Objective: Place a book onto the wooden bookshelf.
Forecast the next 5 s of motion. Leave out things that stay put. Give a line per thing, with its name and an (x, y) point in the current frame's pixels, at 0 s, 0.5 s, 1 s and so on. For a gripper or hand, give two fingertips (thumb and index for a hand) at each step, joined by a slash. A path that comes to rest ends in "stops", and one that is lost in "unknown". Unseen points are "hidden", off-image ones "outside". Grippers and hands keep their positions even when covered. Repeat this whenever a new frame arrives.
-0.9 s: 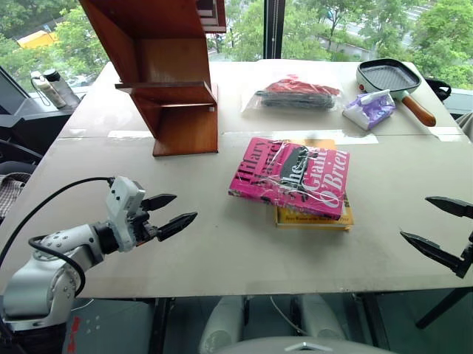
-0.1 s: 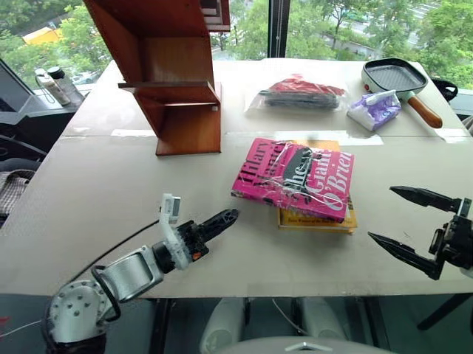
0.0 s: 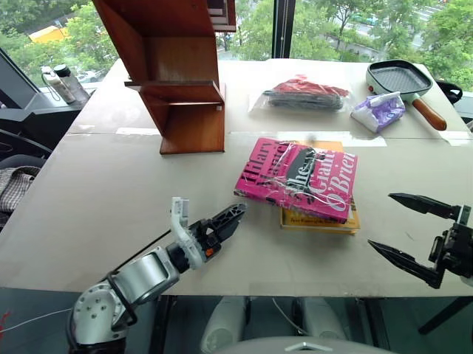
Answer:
pink hardcover book: (298, 178) (298, 178) (299, 178) (301, 176) (284, 127) (248, 38) (213, 15) (169, 35) (152, 59) (146, 76) (137, 75)
left gripper: (246, 205)/(241, 218) (255, 195)/(252, 218) (262, 189)/(260, 210) (269, 182)/(266, 199) (259, 135)/(254, 142) (233, 42)/(230, 45) (197, 4)/(197, 21) (164, 25)/(164, 43) (157, 50)/(157, 67) (157, 66)/(157, 83) (148, 63)/(152, 91)
right gripper: (388, 195)/(367, 240) (394, 198)/(369, 244) (392, 199)/(368, 247) (388, 201)/(364, 249) (381, 187)/(358, 233) (387, 152)/(359, 197) (396, 107)/(366, 152) (379, 87)/(349, 132) (376, 77)/(346, 124) (381, 78)/(351, 125) (394, 78)/(362, 125)
human hand: outside outside outside outside outside outside (464, 105)/(458, 106) (453, 96)/(447, 97) (455, 96)/(447, 96) (454, 94)/(446, 94) (456, 88)/(448, 87)

